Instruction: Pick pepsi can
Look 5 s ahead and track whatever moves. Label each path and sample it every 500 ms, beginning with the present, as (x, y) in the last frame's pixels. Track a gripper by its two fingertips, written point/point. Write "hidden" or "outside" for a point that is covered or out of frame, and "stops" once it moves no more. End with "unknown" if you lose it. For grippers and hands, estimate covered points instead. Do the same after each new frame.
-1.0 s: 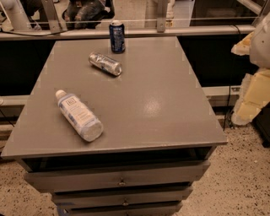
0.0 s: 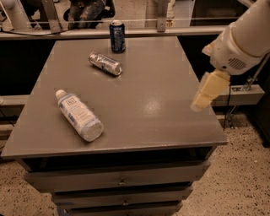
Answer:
blue pepsi can: (117, 37) (117, 37) (117, 37) (117, 37) (117, 37) (117, 37) (117, 37) (117, 37) (117, 37) (120, 33) (122, 29)
robot gripper with yellow fingers: (194, 108)/(203, 51) (177, 92)/(192, 46) (159, 75)/(182, 41) (145, 63)/(172, 36) (136, 54)/(163, 32) (126, 47)/(152, 28) (118, 44)/(142, 28) (111, 42)/(132, 28) (110, 40)/(122, 30) (113, 36)/(118, 30) (114, 32)/(119, 27)

